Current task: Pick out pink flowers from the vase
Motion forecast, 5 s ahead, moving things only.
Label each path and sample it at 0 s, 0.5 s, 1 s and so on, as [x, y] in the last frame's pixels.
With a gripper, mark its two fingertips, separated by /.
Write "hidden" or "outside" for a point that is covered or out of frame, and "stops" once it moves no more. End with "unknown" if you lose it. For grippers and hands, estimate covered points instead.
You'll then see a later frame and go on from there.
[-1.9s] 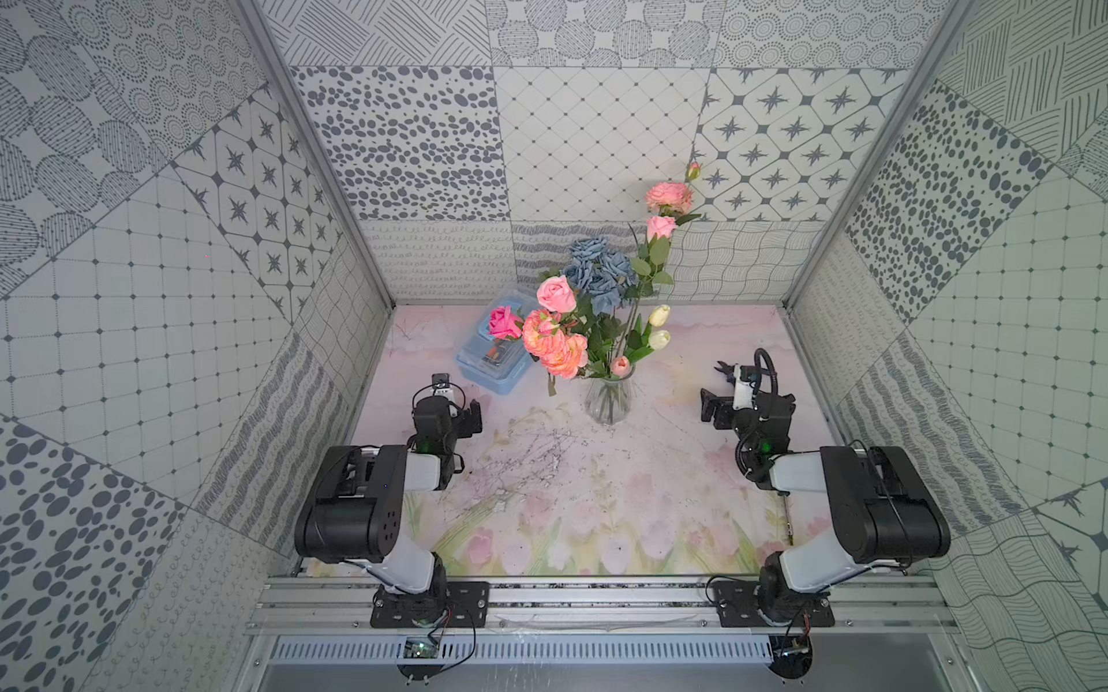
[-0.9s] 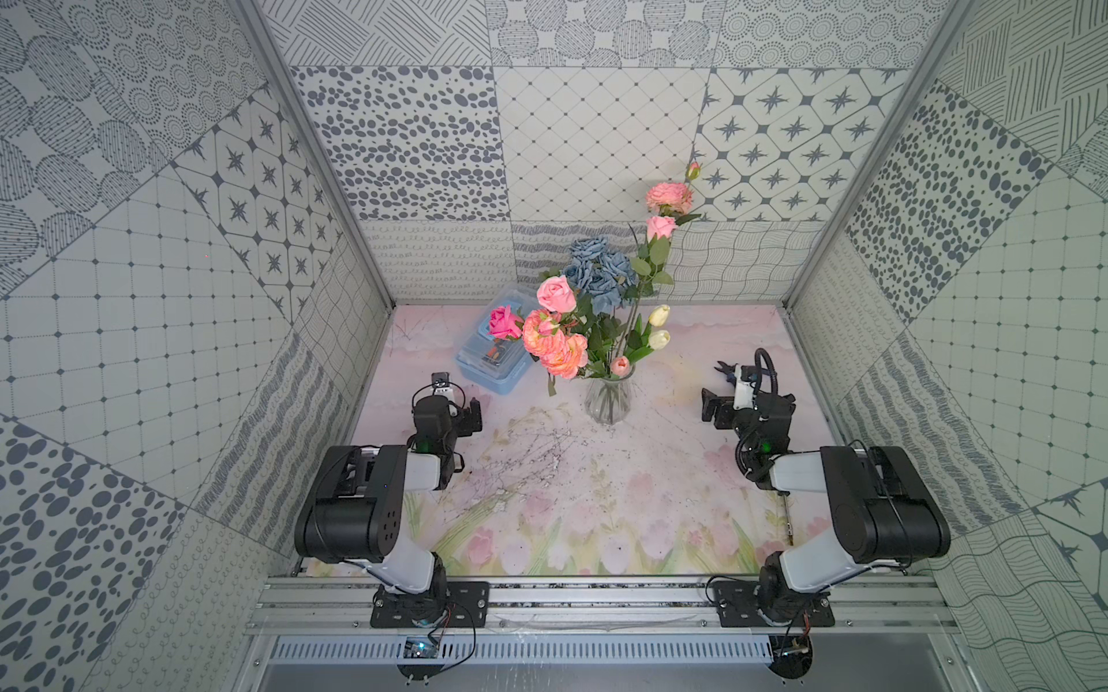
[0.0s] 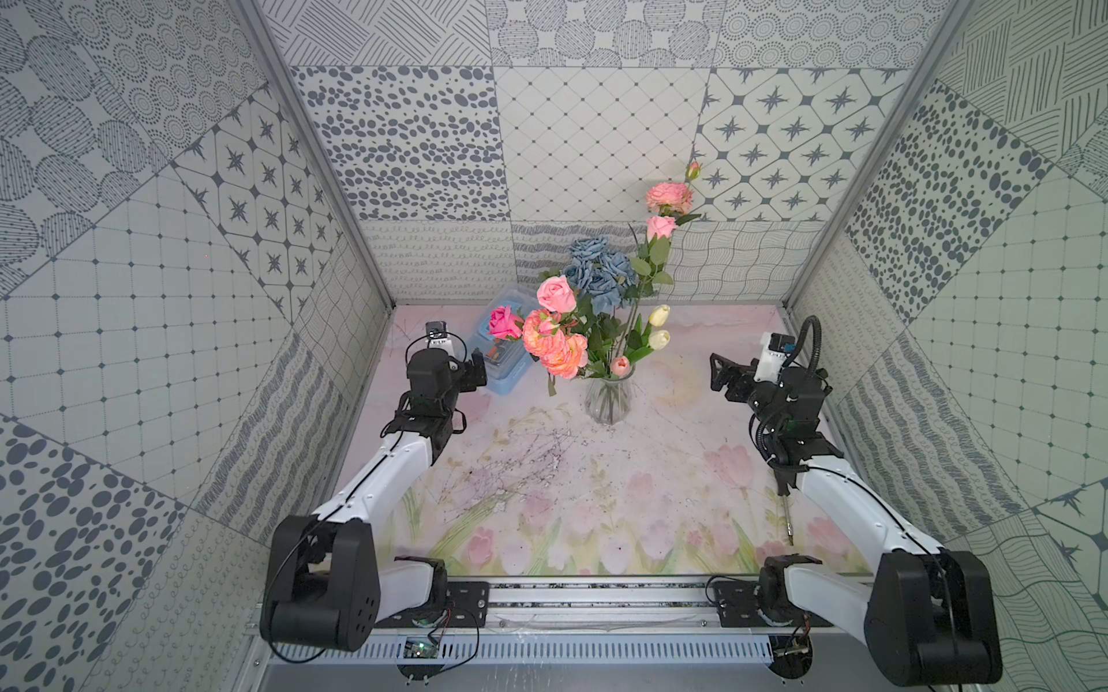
peach-pink double bloom flower: [561, 349] [561, 349] [561, 349] [559, 349] [553, 344] [547, 340] [548, 338] [549, 336] [559, 329] [572, 321] [582, 315]
light pink rose: [570, 317] [570, 317] [570, 317] [569, 317] [566, 319] [564, 320] [564, 318] [564, 317] [574, 309] [586, 300] [594, 291]
left gripper: [438, 349]/[478, 349] [512, 387]/[553, 392] [563, 400]/[604, 406] [577, 377]/[614, 382] [573, 371]/[605, 373] [570, 365]/[597, 365] [575, 363]/[593, 363] [579, 362]/[589, 362] [580, 355]/[588, 355] [580, 346]/[587, 346] [584, 342]/[591, 342]
right gripper: [712, 355]/[746, 353] [695, 384]/[729, 381] [683, 403]/[716, 400] [679, 406]/[712, 403] stops

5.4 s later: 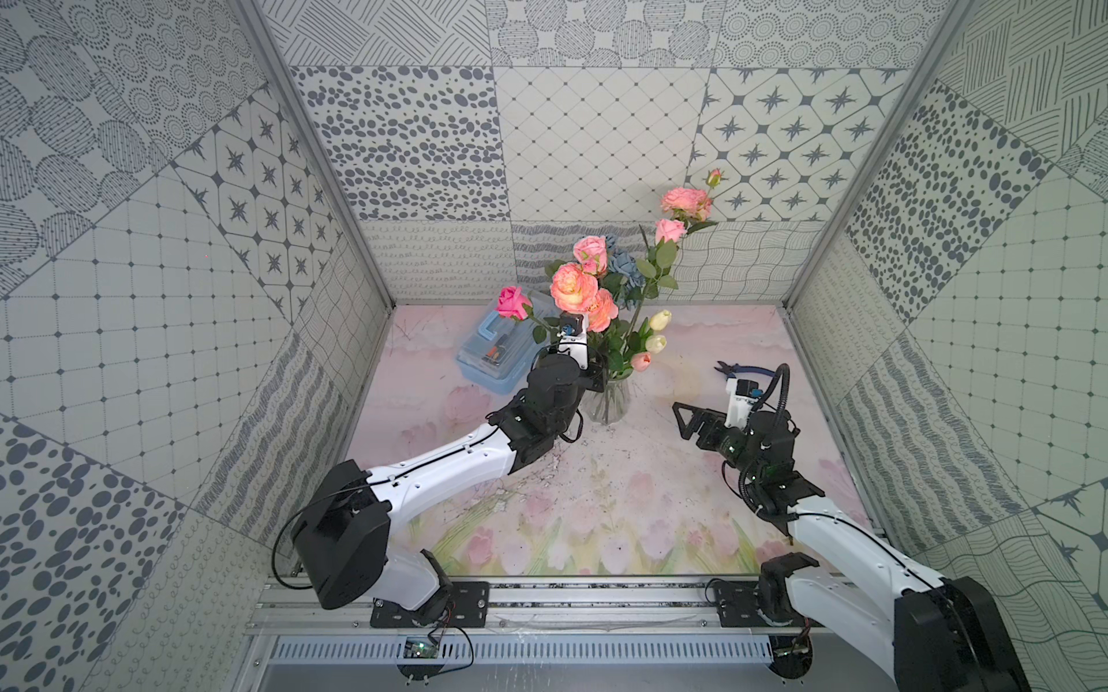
peach-pink double bloom flower: [587, 311] [596, 294] [590, 287] [598, 270] [614, 266] [623, 270] [626, 274] [637, 266] [749, 215] [783, 223] [735, 311]
light pink rose: [596, 285] [601, 272] [599, 273] [599, 275] [600, 284] [592, 294] [574, 302] [559, 310] stops
left gripper: [590, 344]/[597, 344] [601, 336]/[608, 336] [599, 332]/[606, 332] [599, 316]/[606, 317] [608, 308]/[614, 310] [615, 308]/[621, 312] [611, 309]/[622, 317] [599, 314]/[625, 328] [569, 319]/[607, 329] [554, 339]/[591, 350] [555, 386]/[591, 399]
right gripper: [673, 405]/[706, 401] [672, 405]/[705, 401] [670, 407]/[703, 401] [645, 387]/[678, 366] [621, 372]/[651, 347] [614, 354]/[633, 341] [618, 344]/[627, 339] [625, 335]/[630, 331] [685, 289]/[692, 285] [742, 313]/[749, 311] [719, 367]/[726, 366]

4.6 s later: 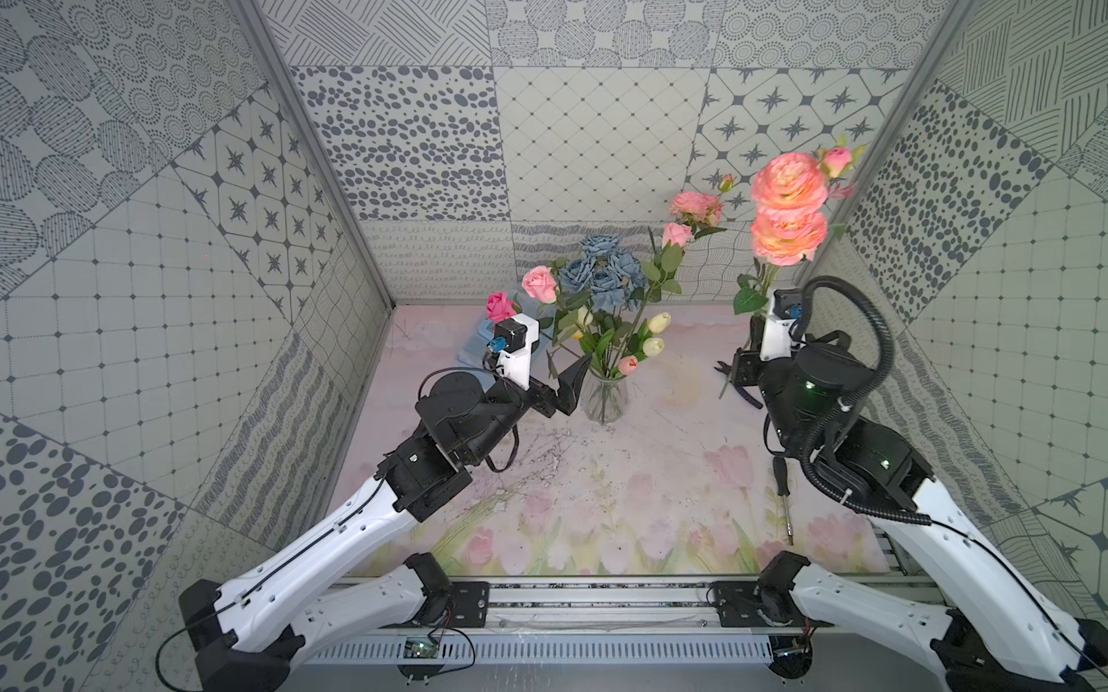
peach-pink double bloom flower: [783, 228] [723, 332] [690, 376] [678, 369] stops
light pink rose: [559, 311] [559, 311] [559, 311] [559, 311] [561, 310] [560, 310] [559, 307] [565, 299] [574, 278] [597, 244] [615, 205]
left gripper: [552, 344]/[589, 356] [556, 396]/[591, 409] [557, 414]/[593, 426] [557, 403]/[594, 411] [578, 370]/[611, 379] [577, 351]/[608, 356] [579, 338]/[605, 340] [591, 334]/[601, 335] [595, 323]/[602, 323] [604, 302]/[611, 303] [616, 281]/[621, 285]
right gripper: [751, 322]/[758, 320] [711, 378]/[718, 378] [686, 402]/[694, 402] [673, 397]/[685, 397] [673, 396]/[698, 393] [665, 395]/[692, 391] [660, 394]/[689, 391] [658, 394]/[688, 391] [658, 394]/[687, 391] [673, 383]/[705, 376] [691, 383]/[720, 357]

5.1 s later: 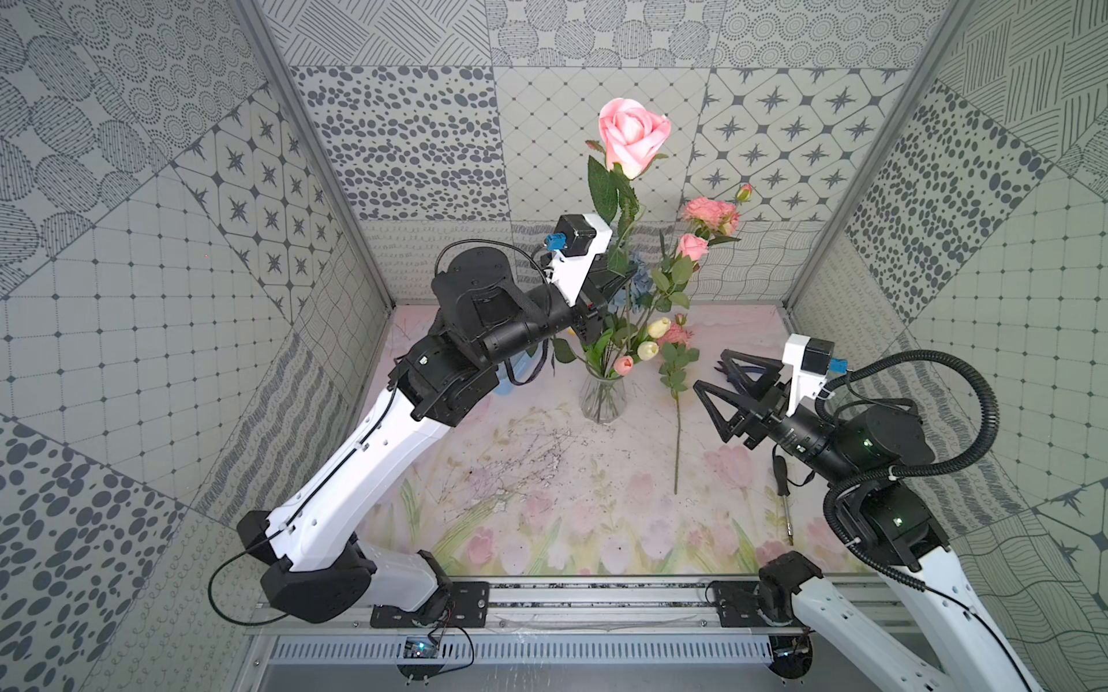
light pink rose: [618, 197] [665, 277] [675, 289] [672, 297] [724, 306] [727, 340] [705, 384] [691, 381] stops
left gripper: [618, 277]/[623, 282] [661, 351]/[663, 356] [670, 367]/[672, 372] [663, 360]/[661, 392] [635, 370]/[646, 388] [616, 385]/[635, 396] [604, 400]/[625, 412] [604, 397]/[625, 410] [608, 394]/[628, 408] [608, 381]/[631, 394] [612, 373]/[631, 383]
right gripper: [694, 384]/[722, 353] [656, 381]/[667, 348] [644, 391]/[651, 384] [645, 392]/[651, 385] [695, 377]/[702, 372] [706, 387]/[713, 383] [696, 407]/[703, 405] [684, 398]/[691, 398] [679, 393]/[691, 393] [690, 382]/[711, 374] [693, 379]/[718, 366]

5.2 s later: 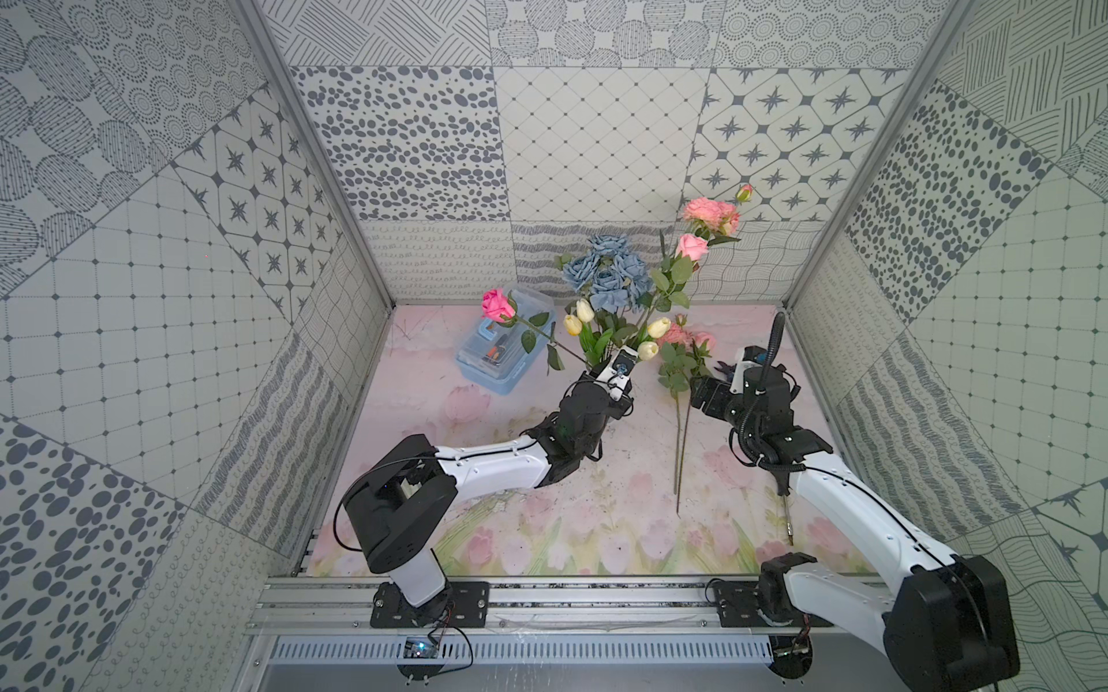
pink tulip: [620, 374] [616, 355] [608, 317] [622, 332] [638, 366] [638, 370] [645, 372] [667, 382] [686, 396] stops
left gripper: [615, 372]/[630, 379] [614, 354]/[621, 357] [613, 295]/[620, 299] [645, 309]/[650, 315] [659, 350]/[661, 356] [660, 356]/[665, 367] [641, 372]/[653, 386] [614, 389]/[632, 401] [597, 396]/[619, 408] [586, 399]/[611, 411] [578, 401]/[604, 413]
right gripper: [691, 381]/[717, 367] [686, 379]/[714, 366] [670, 378]/[700, 363] [645, 396]/[663, 363] [625, 401]/[641, 373] [615, 399]/[626, 386] [625, 399]/[630, 393] [652, 407]/[658, 403] [677, 409]/[684, 407] [682, 395]/[690, 395] [680, 382]/[694, 381]

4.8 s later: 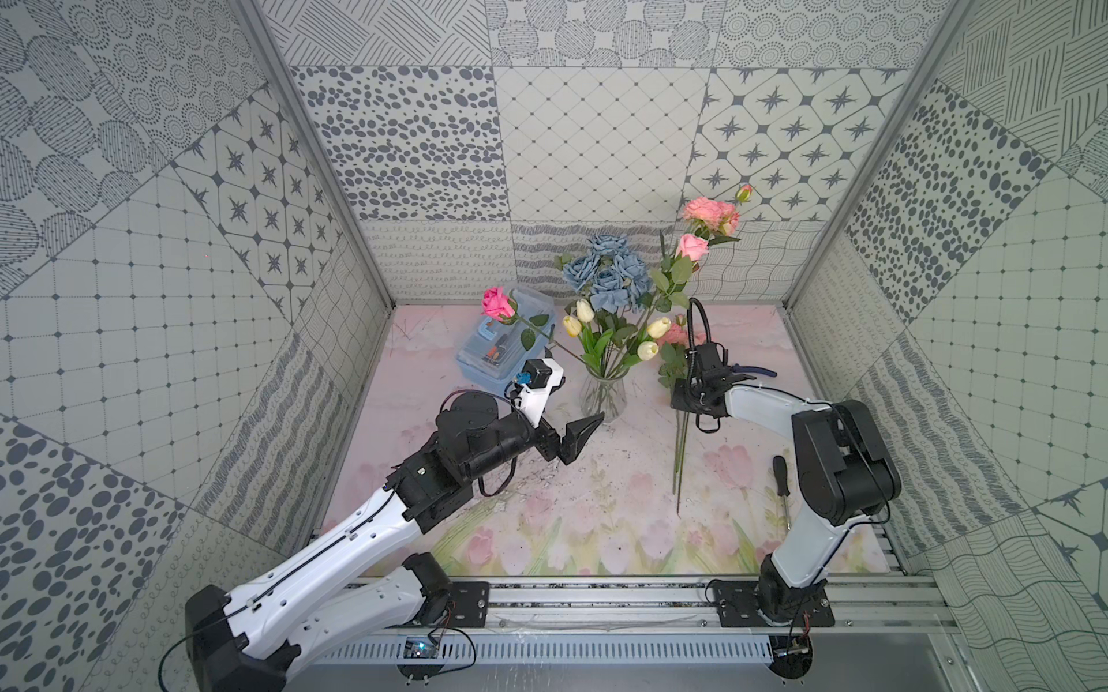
left gripper: [578, 401]/[604, 413] [576, 401]/[602, 412] [571, 400]/[599, 410] [571, 393]/[601, 403] [580, 384]/[609, 391] [580, 379]/[611, 386] [575, 382]/[606, 389] [567, 386]/[600, 393] [563, 387]/[598, 394] stops
right gripper: [679, 386]/[689, 386] [684, 375]/[703, 372] [689, 348]/[717, 351] [677, 337]/[706, 336] [654, 332]/[684, 322] [651, 317]/[679, 311] [651, 294]/[675, 292] [649, 295]/[661, 291] [658, 290]/[666, 286] [658, 282]/[665, 279] [650, 284]/[658, 281]

